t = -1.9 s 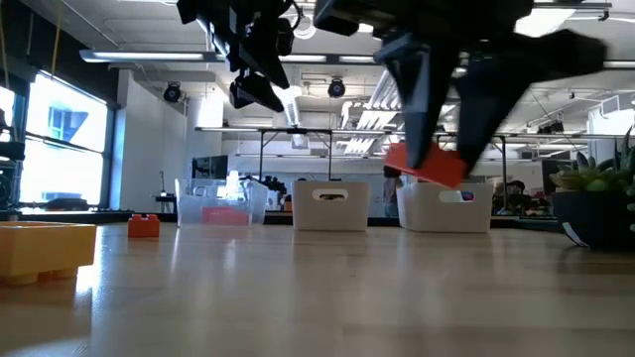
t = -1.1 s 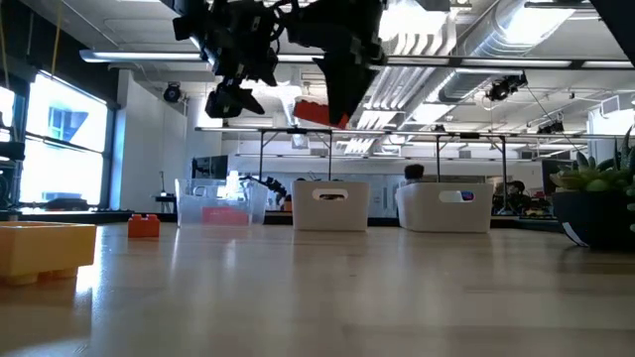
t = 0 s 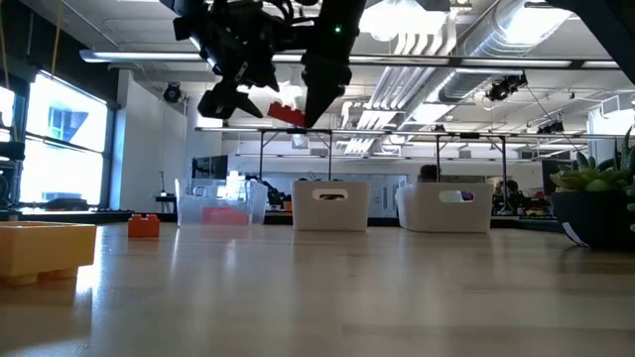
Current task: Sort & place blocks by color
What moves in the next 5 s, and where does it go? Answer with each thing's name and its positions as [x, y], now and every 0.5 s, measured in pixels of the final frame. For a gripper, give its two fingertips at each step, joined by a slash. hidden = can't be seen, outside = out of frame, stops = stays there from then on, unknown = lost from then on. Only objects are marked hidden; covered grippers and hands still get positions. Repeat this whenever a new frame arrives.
red toy brick: [288, 115] [282, 113] [277, 111] [263, 126] [240, 149] [220, 170] [226, 191] [232, 212] stops
robot's left gripper: [262, 116]/[277, 93] [264, 115]/[280, 93] [266, 113]/[277, 97] [267, 117]/[272, 110] [220, 147]/[225, 146] [217, 162]/[222, 161] [220, 163]/[227, 162] [219, 163]/[227, 163] [221, 163]/[229, 162] [225, 162]/[233, 161] [230, 161]/[238, 160]
robot's right gripper: [308, 126]/[308, 123] [291, 119]/[292, 116] [293, 121]/[294, 118] [297, 125]/[299, 120] [302, 128]/[316, 129] [337, 130]/[360, 133] [390, 119]/[421, 117] [437, 113]/[473, 110] [617, 112]/outside outside outside

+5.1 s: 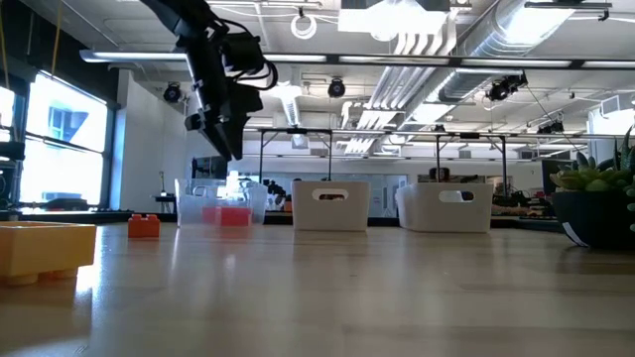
yellow toy brick: hidden hidden hidden hidden hidden [581, 199] [388, 183] [321, 162] [319, 140] [332, 154] [340, 162]
robot's left gripper: [230, 161]/[239, 159] [231, 160]/[240, 159] [231, 160]/[240, 159] [229, 161]/[237, 160] [229, 161]/[237, 160] [230, 161]/[237, 160] [234, 161]/[241, 158] [222, 163]/[230, 159] [186, 163]/[195, 159] [172, 156]/[180, 152] [159, 151]/[176, 149]
robot's right gripper: outside outside outside outside outside [622, 212]/outside [380, 194]/[396, 201] [313, 167]/[321, 175] [321, 142]/[326, 147] [343, 163]/[348, 167] [343, 168]/[352, 174]

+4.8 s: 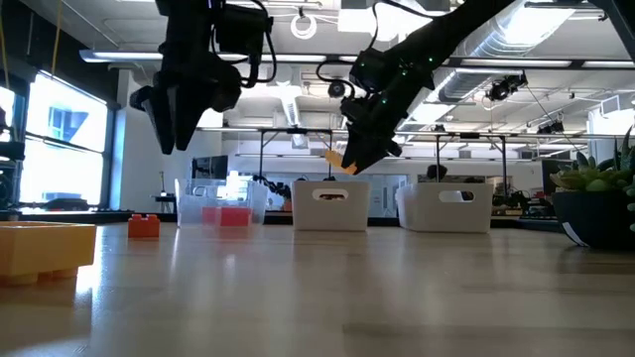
orange-red toy brick: [144, 226] [144, 226] [144, 226] [144, 226] [144, 226] [144, 226] [141, 226] [149, 224] [192, 168] [220, 150] [220, 149]
robot's left gripper: [167, 153]/[179, 150] [158, 150]/[180, 151] [166, 146]/[190, 147] [149, 170]/[176, 171] [135, 208]/[164, 208] [128, 213]/[157, 213] [122, 240]/[151, 242] [134, 233]/[153, 235] [186, 174]/[200, 172] [217, 157]/[228, 154] [214, 156]/[223, 155]
robot's right gripper: [343, 168]/[351, 173] [341, 165]/[350, 170] [336, 155]/[343, 160] [336, 155]/[342, 159] [337, 155]/[343, 160] [338, 156]/[343, 160] [338, 156]/[344, 160] [339, 156]/[345, 161] [333, 153]/[342, 160] [319, 146]/[330, 156] [302, 135]/[316, 148]

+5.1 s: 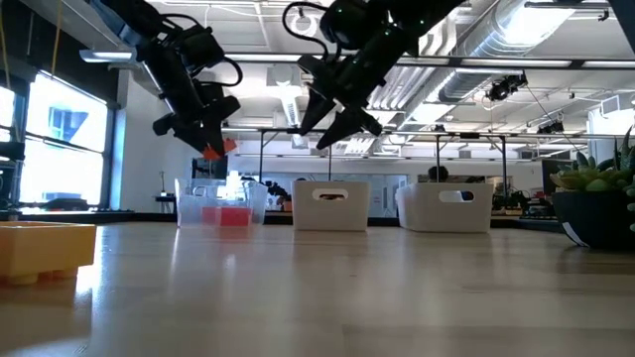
orange-red toy brick: [219, 149] [212, 187] [206, 218] stops
robot's left gripper: [213, 156]/[222, 155] [216, 155]/[227, 153] [208, 154]/[218, 150] [157, 130]/[166, 120] [108, 87]/[111, 65] [36, 92]/[22, 63] outside outside outside outside outside
robot's right gripper: [300, 135]/[316, 147] [295, 131]/[313, 143] [291, 127]/[310, 141] [289, 126]/[307, 140] [290, 126]/[307, 140] [292, 127]/[307, 140] stops

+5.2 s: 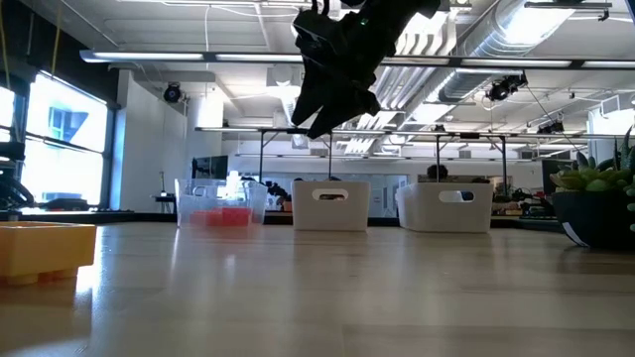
green toy brick: hidden hidden hidden hidden [87, 134] [158, 134] [212, 126] [231, 114] [243, 103] [254, 90] [262, 87]
robot's left gripper: outside outside outside outside [41, 157]/[25, 154] [160, 144]/[160, 144] [213, 136]/[214, 135] [227, 128]/[227, 127] [242, 114]/[241, 114] [253, 103]/[252, 103] [261, 94]/[260, 94]
robot's right gripper: [296, 125]/[310, 137] [296, 126]/[311, 137] [297, 126]/[312, 138] [297, 127]/[312, 138] [293, 124]/[309, 136] [287, 117]/[306, 134] [276, 107]/[298, 128] [249, 61]/[266, 85] [251, 61]/[267, 85] [256, 68]/[272, 90] [259, 71]/[273, 89]

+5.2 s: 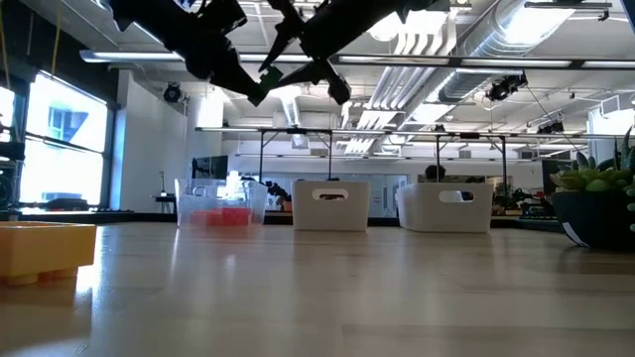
green toy brick: [265, 86] [274, 100] [305, 131] [368, 141] [425, 154] [451, 189] hidden hidden hidden hidden hidden
robot's left gripper: [265, 95]/[265, 96] [267, 101]/[267, 102] [265, 103]/[267, 102] [251, 119]/[257, 113] [250, 119]/[259, 105] [235, 105]/[236, 82] [190, 81]/[169, 47] [139, 122]/[89, 95] [99, 179]/[19, 164] [53, 240]/outside [61, 269]/outside
robot's right gripper: [261, 74]/[271, 87] [267, 84]/[273, 91] [298, 127]/[305, 132] [353, 135]/[360, 137] [422, 147]/[427, 146] [444, 171]/[450, 168] [425, 164]/[437, 164] [382, 126]/[397, 131] [376, 120]/[393, 124] [374, 116]/[392, 121] [374, 114]/[392, 119]

